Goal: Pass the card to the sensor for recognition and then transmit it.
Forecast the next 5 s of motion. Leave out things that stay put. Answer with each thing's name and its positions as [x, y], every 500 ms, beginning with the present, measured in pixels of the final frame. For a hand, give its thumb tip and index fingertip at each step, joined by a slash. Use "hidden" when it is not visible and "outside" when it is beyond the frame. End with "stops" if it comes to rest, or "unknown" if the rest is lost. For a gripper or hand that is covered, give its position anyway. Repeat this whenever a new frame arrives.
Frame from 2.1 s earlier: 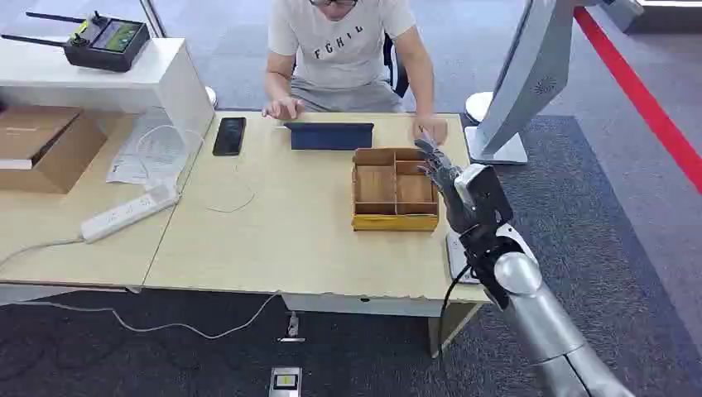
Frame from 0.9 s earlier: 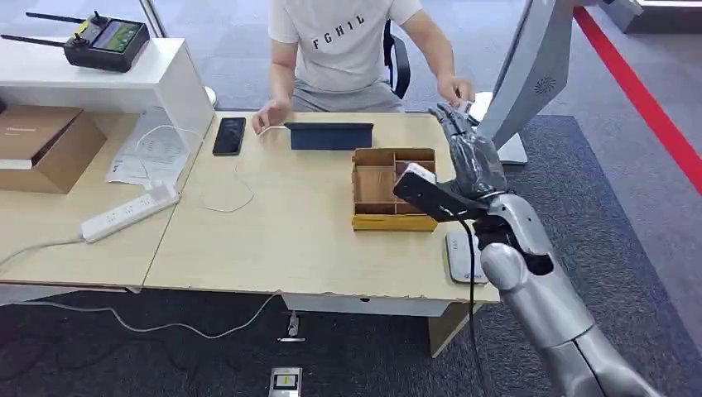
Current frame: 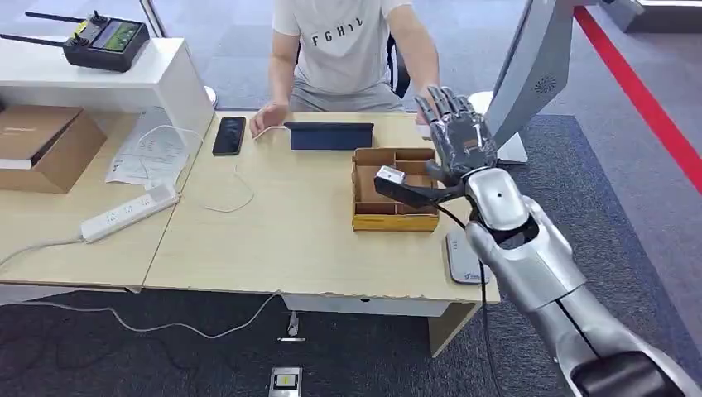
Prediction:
white card: [426, 128] [432, 155] [434, 160] hidden hidden hidden hidden hidden hidden hidden hidden
robot hand: [428, 165]/[417, 98] [432, 170]/[420, 104] [437, 165]/[424, 111] [441, 151]/[438, 130] [443, 152]/[438, 139] [450, 169]/[445, 156] [461, 193]/[456, 180] [450, 226]/[443, 215] [452, 230]/[446, 218] [459, 238]/[454, 226] [466, 246]/[462, 234]
human hand on the right: [419, 122]/[431, 128] [427, 141]/[438, 149] [431, 148]/[442, 153] [435, 145]/[446, 149] [431, 126]/[445, 132] [428, 133]/[440, 138] [424, 141]/[437, 145] stops

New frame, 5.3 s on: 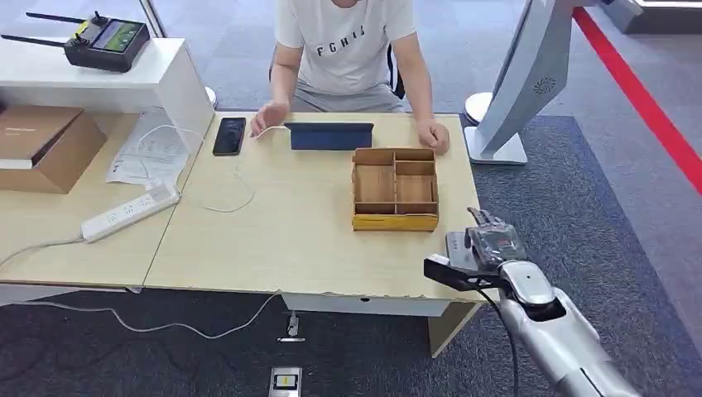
white card: [467, 252] [464, 243] [456, 184] [407, 143] hidden hidden [409, 103] hidden [407, 130] stops
robot hand: [471, 251]/[466, 239] [467, 243]/[463, 231] [456, 188]/[450, 175] [408, 148]/[399, 133] [394, 141]/[386, 127] [385, 137]/[376, 122] [391, 149]/[376, 118] [387, 164]/[382, 111] [410, 220]/[412, 156] [409, 264]/[413, 190] [389, 263]/[398, 195]
human hand on the right: [422, 140]/[433, 146] [422, 140]/[433, 146] [421, 140]/[432, 146] [406, 114]/[414, 122] [385, 114]/[393, 122] [371, 114]/[381, 121] [394, 102]/[404, 106] [408, 104]/[417, 110] [401, 117]/[411, 125] [404, 124]/[414, 134] [407, 133]/[415, 142]

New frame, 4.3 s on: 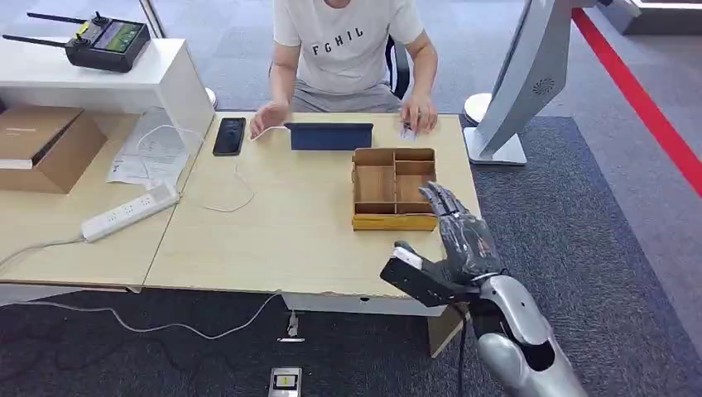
robot hand: [417, 264]/[419, 189] [397, 264]/[404, 193] [383, 259]/[395, 193] [394, 243]/[410, 182] [412, 243]/[408, 180] [402, 242]/[394, 182] [402, 238]/[391, 179] [406, 234]/[394, 179] [415, 232]/[403, 181] stops
human hand on the right: [403, 121]/[414, 130] [406, 130]/[415, 138] [408, 137]/[416, 145] stops

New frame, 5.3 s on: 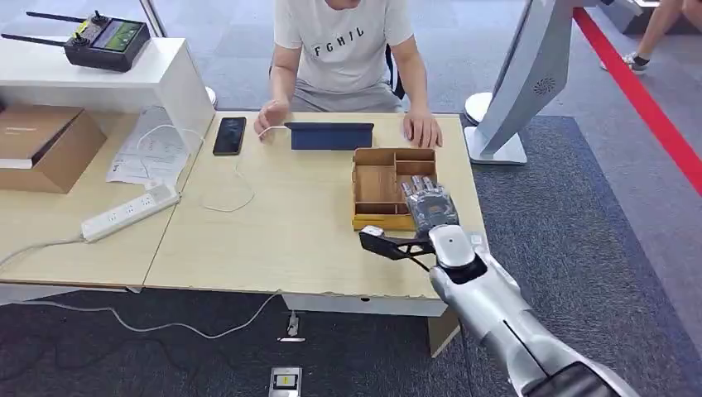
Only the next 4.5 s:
robot hand: [418, 231]/[403, 184] [426, 228]/[414, 184] [418, 219]/[409, 200] [418, 220]/[412, 208] [418, 223]/[412, 211] [415, 226]/[408, 215] [411, 214]/[405, 198] [402, 185]/[395, 170] [392, 157]/[384, 141] [385, 134]/[376, 117]
human hand on the right: [408, 137]/[416, 145] [408, 137]/[416, 145] [408, 137]/[416, 145] [408, 138]/[416, 147] [408, 138]/[416, 147] [408, 138]/[416, 147] [408, 138]/[416, 147] [394, 133]/[404, 140] [381, 128]/[392, 133] [370, 124]/[383, 127]

